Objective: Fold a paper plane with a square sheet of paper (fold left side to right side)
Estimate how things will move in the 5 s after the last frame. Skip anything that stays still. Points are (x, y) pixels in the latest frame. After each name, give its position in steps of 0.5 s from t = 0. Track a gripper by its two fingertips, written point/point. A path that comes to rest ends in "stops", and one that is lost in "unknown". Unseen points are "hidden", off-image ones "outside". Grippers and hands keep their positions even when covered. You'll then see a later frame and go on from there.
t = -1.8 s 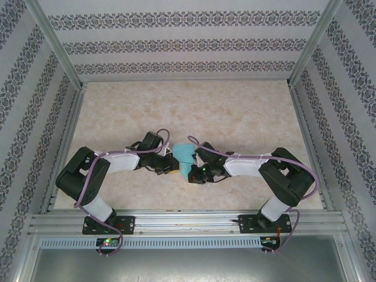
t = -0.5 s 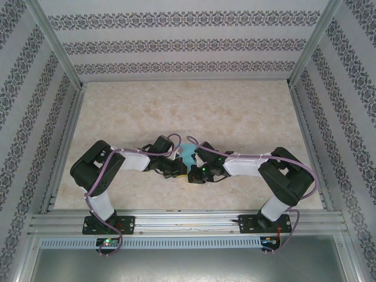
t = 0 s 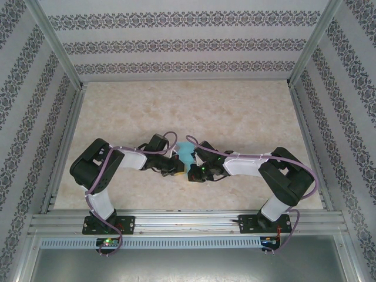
robot's left gripper: (185, 171)/(185, 171) (179, 165)/(179, 165) (173, 159)/(173, 159) (175, 158)/(175, 158) (189, 167)/(190, 167) stops
robot's right gripper: (191, 180)/(191, 180) (191, 179)/(191, 179) (191, 179)/(191, 179) (194, 180)/(194, 180) (194, 180)/(194, 180) (194, 180)/(194, 180) (194, 180)/(194, 180) (189, 176)/(190, 176) (191, 177)/(191, 177) (199, 183)/(200, 183) (194, 177)/(194, 177)

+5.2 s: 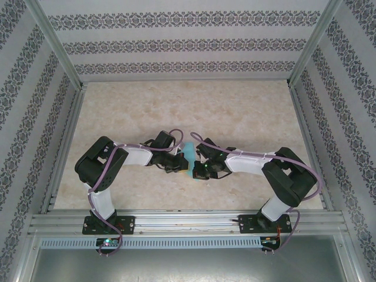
robot's left gripper: (189, 169)/(189, 169) (187, 168)/(188, 168) (188, 173)/(189, 173) (186, 174)/(186, 174) (181, 170)/(182, 170) (168, 163)/(169, 162) (167, 159)/(170, 158) (171, 164)/(173, 163) (179, 170)/(181, 169) (183, 168)/(184, 168) (182, 168)/(183, 168)
robot's right gripper: (195, 177)/(195, 177) (194, 177)/(195, 177) (192, 177)/(193, 177) (192, 177)/(193, 177) (192, 177)/(193, 177) (193, 177)/(193, 178) (195, 163)/(198, 163) (190, 172)/(190, 172) stops

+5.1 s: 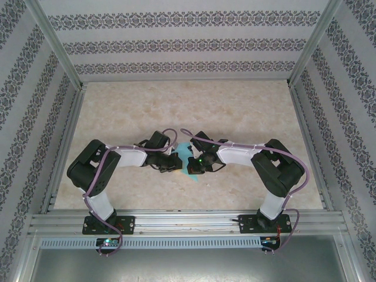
robot's left gripper: (182, 168)/(182, 168) (170, 163)/(170, 163) (163, 157)/(169, 155) (165, 161)/(170, 158) (165, 161)/(170, 158) (165, 161)/(170, 158) (164, 161)/(171, 157) (171, 157)/(176, 152) (175, 152)/(176, 151) (176, 150)/(178, 148) (178, 148)/(179, 146)
robot's right gripper: (190, 173)/(191, 173) (190, 174)/(191, 174) (188, 158)/(197, 157) (189, 164)/(195, 163) (190, 166)/(196, 165) (191, 166)/(197, 165) (193, 163)/(194, 162) (195, 161)/(196, 160) (197, 161)/(204, 160) (186, 175)/(195, 170) (189, 174)/(196, 169)

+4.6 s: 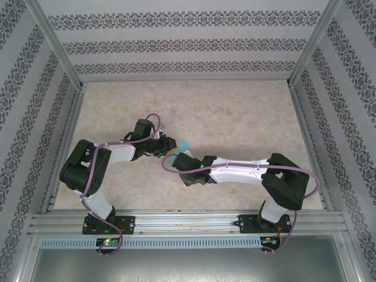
robot's left gripper: (177, 148)/(178, 147) (178, 148)/(179, 147) (175, 147)/(178, 144) (162, 148)/(166, 144) (162, 157)/(167, 153) (170, 163)/(174, 159) (174, 160)/(179, 156) stops
robot's right gripper: (187, 176)/(196, 170) (189, 173)/(195, 169) (192, 171)/(193, 171) (189, 171)/(189, 171) (185, 172)/(185, 172) (183, 173)/(183, 173) (182, 173)/(182, 173) (182, 173)/(183, 173) (182, 171)/(186, 171) (180, 168)/(185, 168) (181, 168)/(182, 168)

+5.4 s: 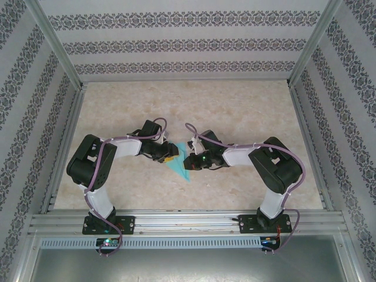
robot's left gripper: (173, 159)/(179, 156) (173, 159)/(179, 156) (173, 159)/(179, 156) (173, 159)/(179, 156) (173, 158)/(179, 155) (173, 155)/(180, 151) (182, 154)/(183, 153) (181, 157)/(182, 156) stops
robot's right gripper: (183, 167)/(184, 167) (186, 167)/(186, 167) (185, 167)/(186, 167) (186, 167)/(187, 167) (186, 167)/(187, 167) (186, 167)/(187, 167) (186, 167)/(187, 167) (185, 167)/(187, 167) (184, 167)/(187, 167) (187, 156)/(191, 156) (183, 174)/(183, 174)

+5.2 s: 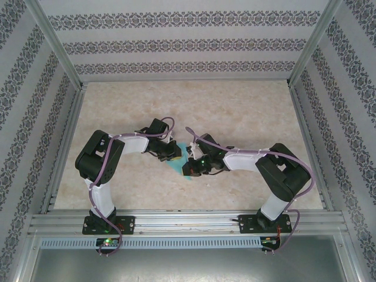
robot's left gripper: (180, 158)/(181, 157) (180, 158)/(181, 157) (180, 158)/(181, 157) (181, 158)/(182, 158) (181, 158)/(183, 157) (181, 158)/(184, 157) (178, 155)/(181, 154) (182, 162)/(183, 161) (183, 161)/(183, 161) (182, 155)/(183, 155) (177, 143)/(178, 143)
robot's right gripper: (182, 174)/(183, 174) (184, 178)/(184, 178) (184, 179)/(184, 179) (187, 185)/(187, 185) (182, 168)/(182, 168) (184, 170)/(185, 170) (185, 170)/(185, 170) (185, 171)/(185, 171) (185, 170)/(186, 170) stops

